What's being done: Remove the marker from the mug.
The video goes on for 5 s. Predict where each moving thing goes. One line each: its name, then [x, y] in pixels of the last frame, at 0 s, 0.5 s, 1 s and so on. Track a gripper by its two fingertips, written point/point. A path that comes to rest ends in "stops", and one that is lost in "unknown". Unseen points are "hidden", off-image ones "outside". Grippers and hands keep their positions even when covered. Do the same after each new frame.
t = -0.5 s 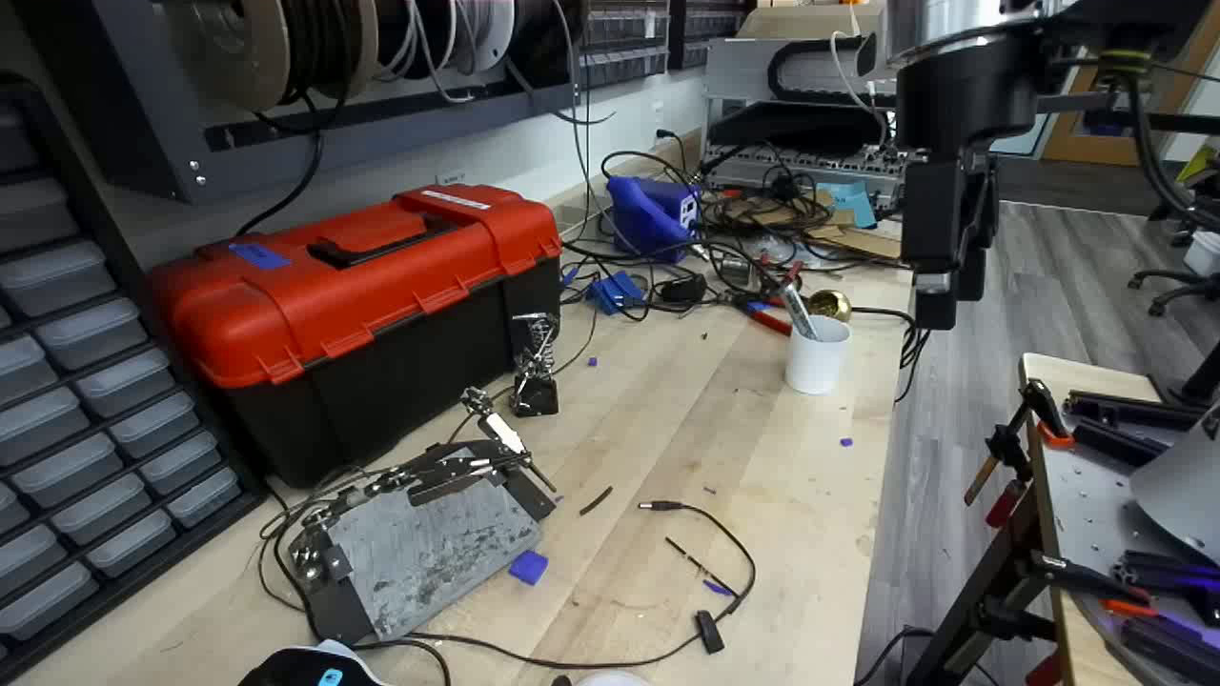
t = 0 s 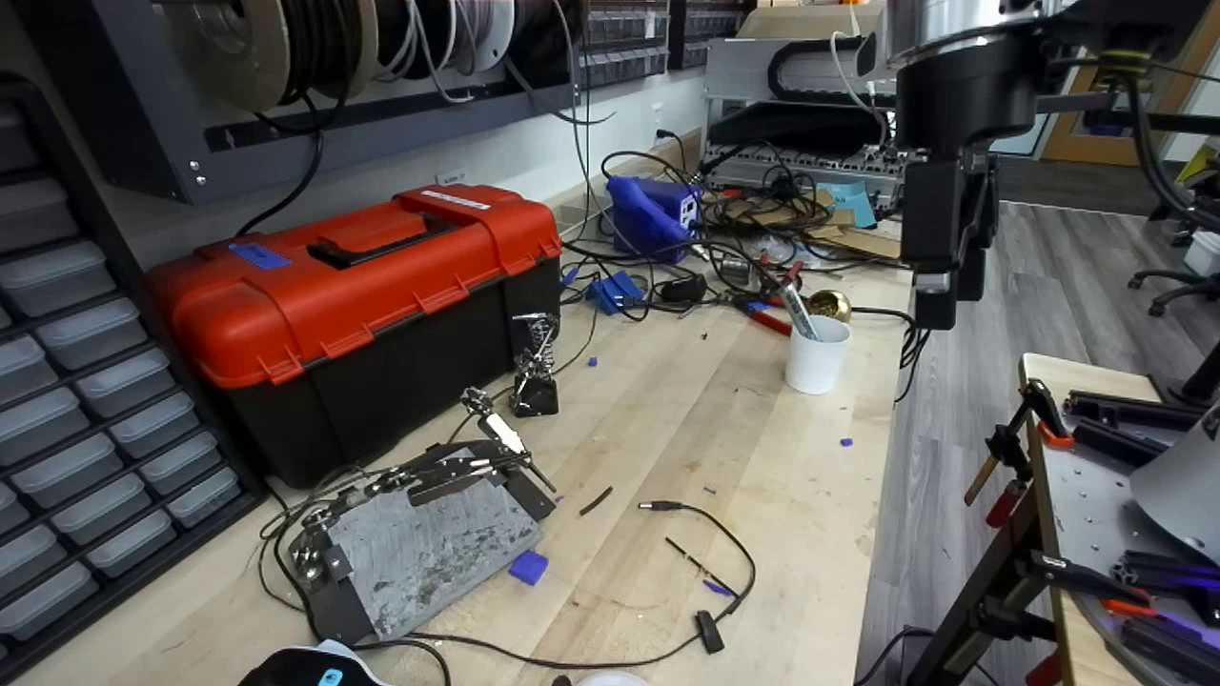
gripper: [960, 299]/[932, 325] [954, 296]/[925, 320] [906, 254]/[862, 264] [885, 210]/[832, 220] [849, 215]/[792, 227] [837, 220]/[780, 233] [832, 238]/[776, 252] [821, 250]/[766, 264] [816, 261]/[763, 278] [809, 277]/[757, 297] [807, 291]/[759, 310]

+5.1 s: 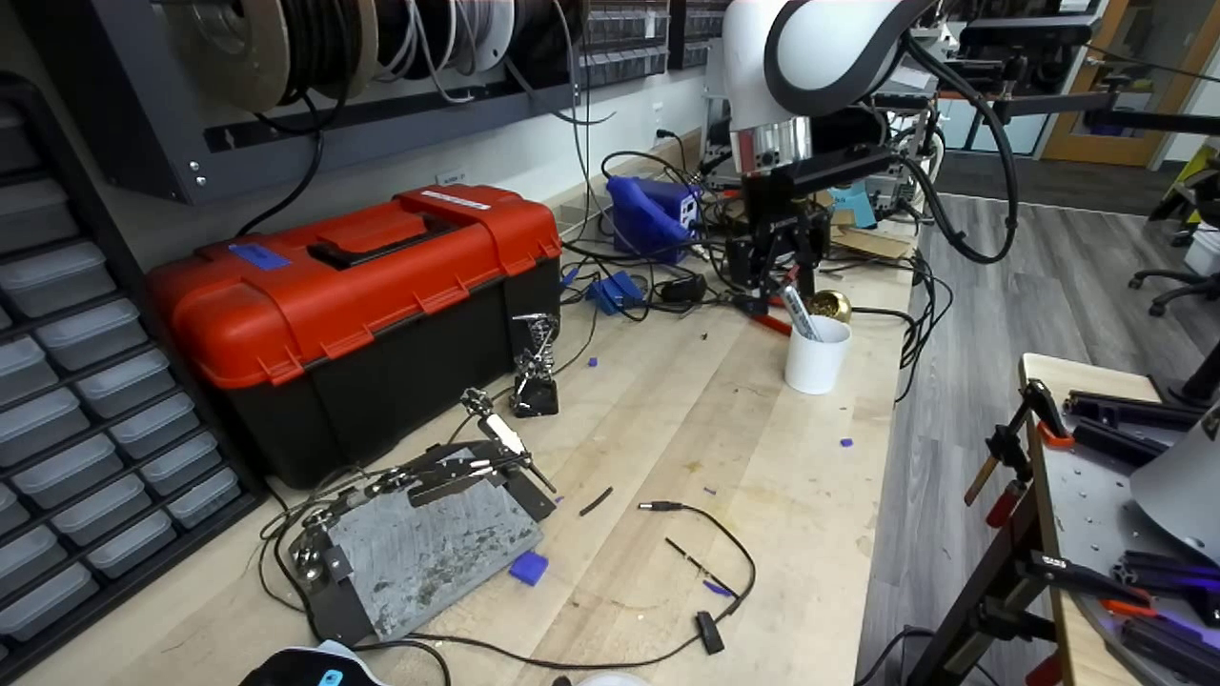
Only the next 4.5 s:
gray marker with black cap: [806, 328] [808, 324] [810, 321] [815, 310] [831, 269] [820, 250] [785, 280] [740, 332] [721, 371] [705, 402]
gripper: [805, 295]/[763, 311] [792, 305]/[779, 310] [791, 305]/[783, 308] [805, 290]/[796, 293] [818, 239]/[809, 242] [811, 200]/[802, 204] [744, 255]/[736, 260] [714, 304]/[706, 309] [705, 335]/[696, 344] [711, 332]/[687, 356]

